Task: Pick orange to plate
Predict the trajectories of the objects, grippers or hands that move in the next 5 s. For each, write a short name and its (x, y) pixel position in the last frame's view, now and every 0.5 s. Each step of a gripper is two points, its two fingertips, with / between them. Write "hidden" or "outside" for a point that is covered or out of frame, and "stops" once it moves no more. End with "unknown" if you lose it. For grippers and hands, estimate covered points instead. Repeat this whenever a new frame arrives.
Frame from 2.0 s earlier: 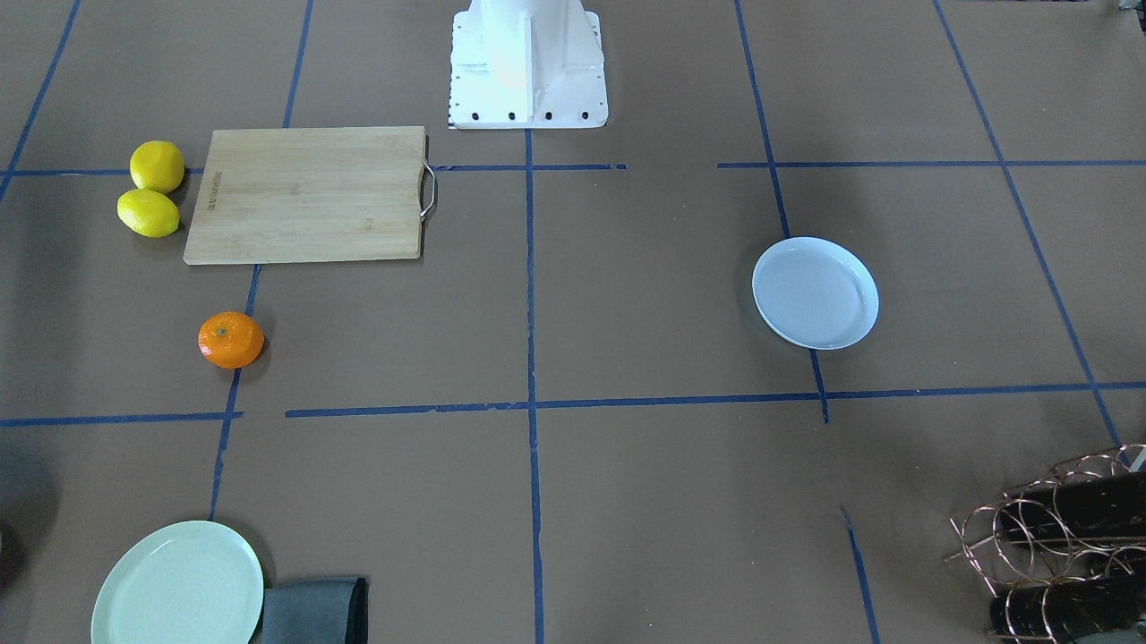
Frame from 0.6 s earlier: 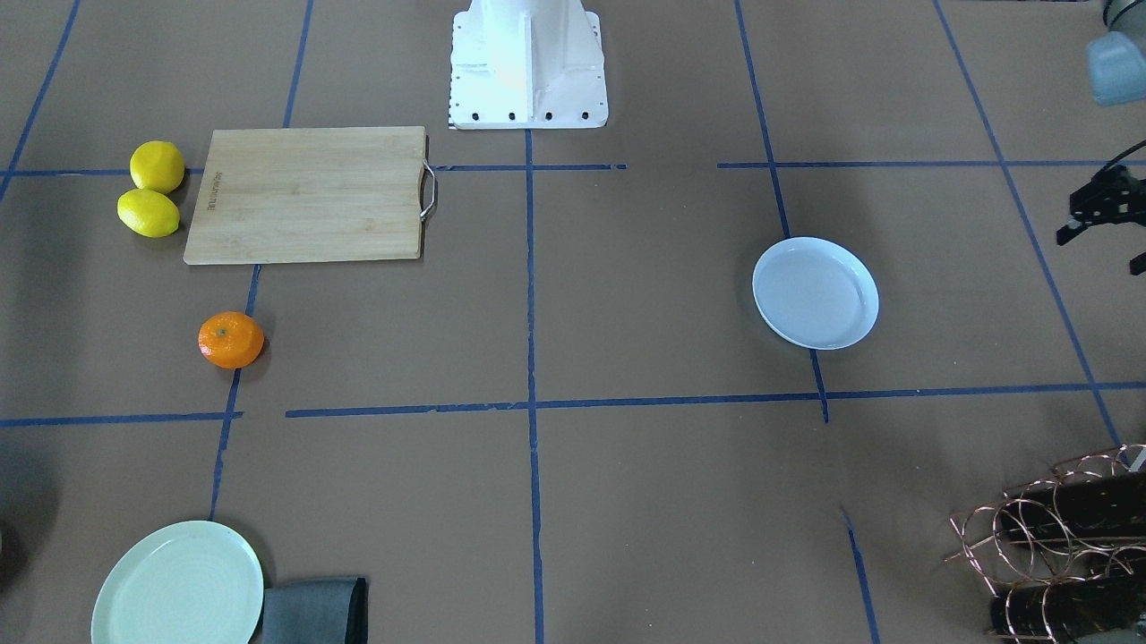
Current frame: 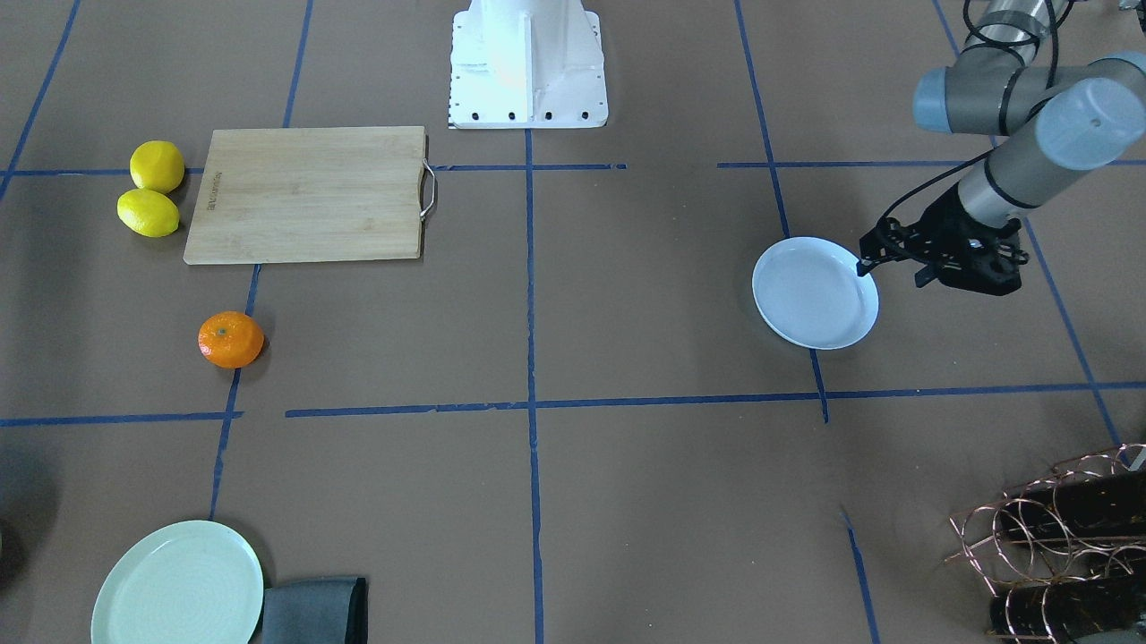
light blue plate: (815, 293) (815, 293) (813, 293) (793, 293) (687, 286) (581, 280) (521, 279) stops
robot's left gripper: (918, 282)/(863, 271) (887, 287)/(839, 284) (889, 296)/(845, 295) (859, 296)/(854, 295) (777, 275)/(775, 275) (628, 270)/(626, 270) (582, 274)/(581, 274) (582, 278)/(570, 277) (617, 272)/(581, 266) (628, 270)/(592, 263) (630, 270)/(593, 264)
robot's right gripper: outside outside outside outside outside outside outside outside (32, 275)/outside (208, 301)/(134, 317) (250, 307)/(179, 321)

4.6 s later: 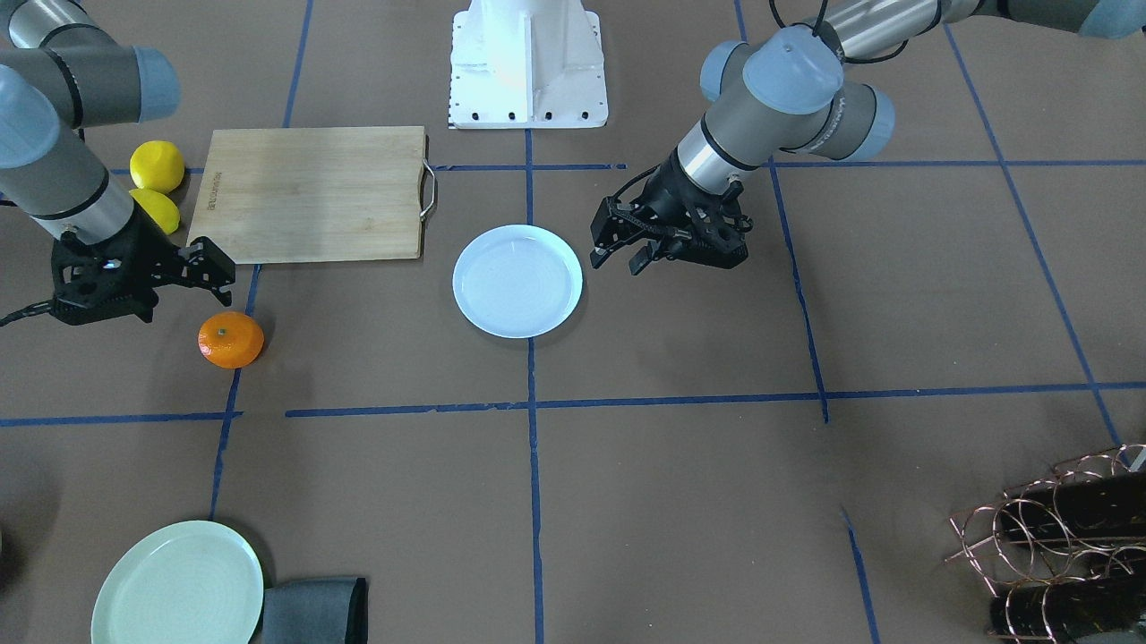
orange: (231, 340) (231, 340) (231, 340) (231, 340) (231, 340) (289, 321) (347, 302) (469, 278) (490, 281) (511, 284) (514, 284)
robot's left gripper: (629, 271)/(593, 264) (630, 270)/(593, 263) (632, 268)/(595, 261) (632, 267)/(595, 260) (632, 266)/(595, 258) (632, 259)/(595, 251) (642, 246)/(605, 235) (733, 227)/(697, 213) (752, 228)/(714, 214) stops
robot's right gripper: (222, 302)/(149, 317) (254, 308)/(184, 322) (270, 320)/(201, 331) (261, 331)/(191, 338) (262, 340)/(194, 347) (262, 348)/(202, 354) (332, 322)/(279, 328) (511, 284)/(463, 287) (544, 285)/(496, 286) (537, 296)/(489, 296) (541, 285)/(481, 287)

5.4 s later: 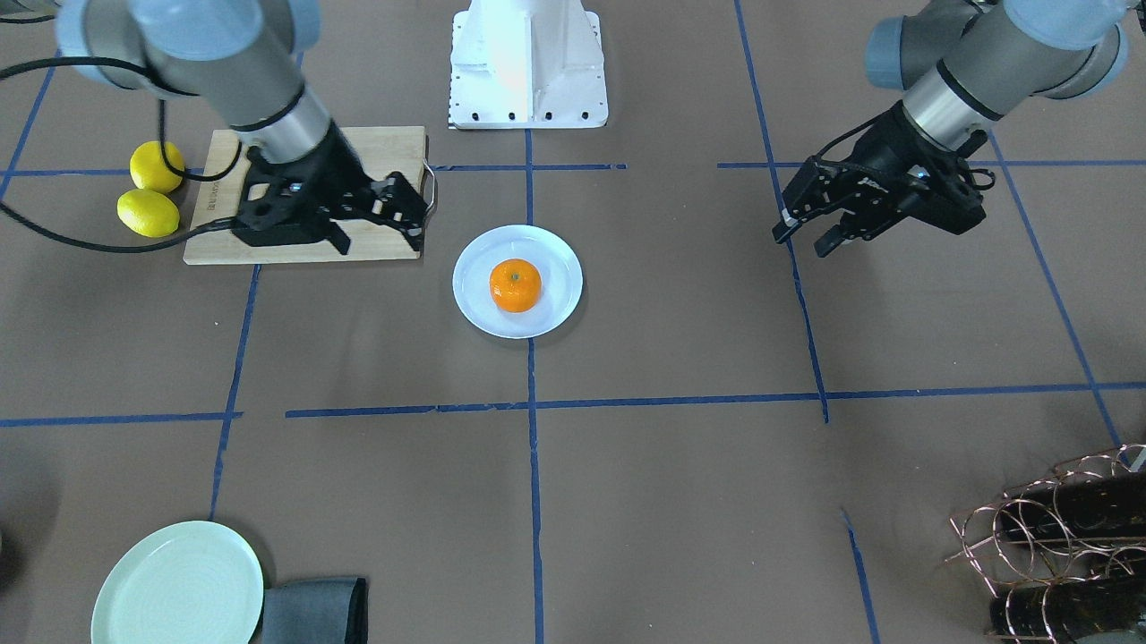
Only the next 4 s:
robot's left gripper: (813, 252)/(774, 239) (1011, 292)/(963, 276) outside outside outside/(1144, 200) outside/(1144, 207) outside/(1139, 193) stops
robot's right gripper: (420, 249)/(354, 253) (113, 285)/(36, 299) outside outside outside stops

